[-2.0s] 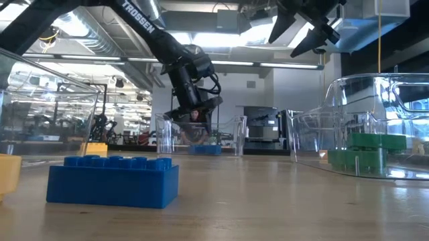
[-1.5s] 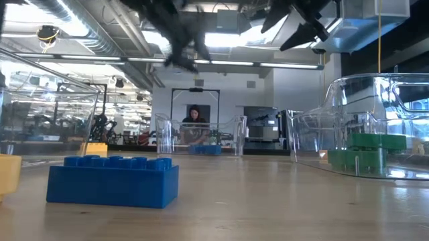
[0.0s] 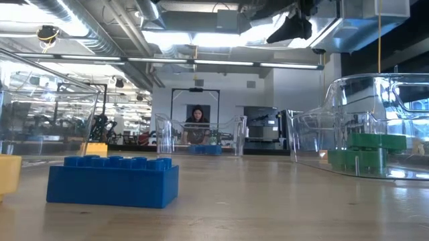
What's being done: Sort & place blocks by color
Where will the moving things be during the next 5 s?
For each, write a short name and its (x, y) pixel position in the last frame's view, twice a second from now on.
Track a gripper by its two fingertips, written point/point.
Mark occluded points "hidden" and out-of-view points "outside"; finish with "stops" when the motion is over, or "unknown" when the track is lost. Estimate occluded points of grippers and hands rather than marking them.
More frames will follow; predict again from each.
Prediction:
blue building brick: (113, 182) (113, 182) (113, 182) (124, 162) (151, 113) (170, 56) (180, 13) (194, 24) (204, 58) (199, 118) (199, 130)
robot's left gripper: outside (145, 92)/(87, 62) (136, 147)/(77, 144) (130, 179)/(80, 194) (126, 177)/(113, 183) (173, 50)/(175, 46) (181, 25)/(182, 17) (195, 17)/(195, 7) (205, 41)/(208, 34) (196, 121)/(201, 120) (195, 134)/(200, 133)
robot's right gripper: (259, 19)/(267, 43) (263, 27)/(270, 46) (264, 27)/(270, 46) (263, 32)/(270, 49) (262, 33)/(270, 49) (262, 33)/(270, 50) (249, 3)/(254, 29) outside/(250, 19) outside/(249, 17) outside/(251, 21) outside/(252, 23)

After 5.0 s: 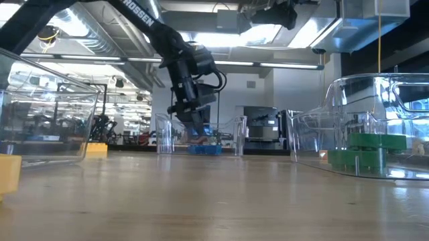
blue building brick: (199, 130) (192, 144) stops
yellow building brick: (328, 157) (328, 157) (328, 157) (328, 157) (328, 157) (328, 157) (328, 157) hidden hidden (292, 100) (249, 11)
robot's left gripper: (195, 134)/(200, 133) (195, 133)/(204, 131) (208, 54)/(214, 44) outside outside outside outside outside outside outside (184, 2)/outside
robot's right gripper: outside/(252, 23) outside/(252, 23) outside/(252, 24) outside/(248, 17) outside/(248, 16) (274, 49)/(293, 59) (312, 131)/(337, 132) (319, 157)/(345, 156) (326, 161)/(339, 161) (284, 101)/(289, 107) (242, 9)/(242, 22)

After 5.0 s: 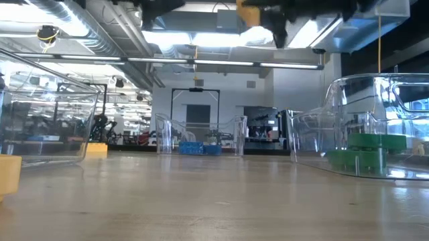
yellow building brick: (249, 11) hidden hidden hidden hidden hidden hidden hidden hidden (124, 1) (25, 54)
robot's left gripper: (184, 2)/outside outside outside outside outside outside outside (195, 4)/outside outside (149, 4)/outside outside
robot's right gripper: (242, 9)/(242, 22) outside outside outside outside outside outside outside/(236, 7) outside outside outside/(275, 1)

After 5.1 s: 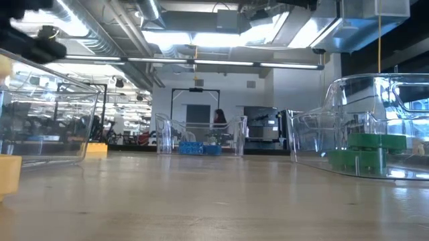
robot's left gripper: outside outside (22, 81)/outside outside outside outside (177, 12)/outside (107, 101)/(120, 102) (88, 137)/(103, 141) (90, 141)/(105, 146) (96, 152)/(114, 154)

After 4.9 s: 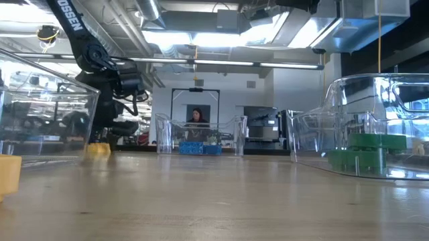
yellow building brick: (98, 149) (112, 149) (127, 125) (160, 36) hidden hidden hidden hidden hidden hidden hidden
robot's left gripper: (95, 150)/(112, 153) (103, 154)/(116, 155) (124, 130)/(132, 128) (160, 43)/(163, 35) outside outside outside outside outside outside outside
robot's right gripper: outside/(275, 4) outside/(275, 5) outside/(275, 5) outside/(265, 10) outside/(224, 9) outside outside outside/(250, 11) outside/(271, 16) outside/(274, 21) outside/(273, 21)

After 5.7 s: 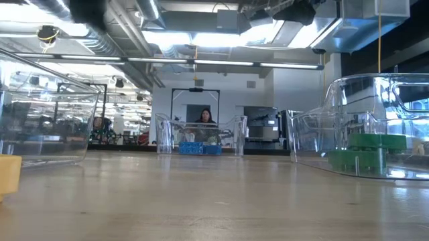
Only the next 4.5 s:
yellow building brick: (1, 177) (1, 177) (1, 177) (1, 177) (1, 177) (1, 177) (1, 176) (29, 173) (153, 165) (181, 157)
robot's left gripper: (101, 32)/(95, 2) outside outside outside outside outside outside outside (165, 151)/(165, 151) (183, 146)/(183, 146)
robot's right gripper: outside/(273, 19) outside/(268, 6) outside outside outside/(268, 2) stops

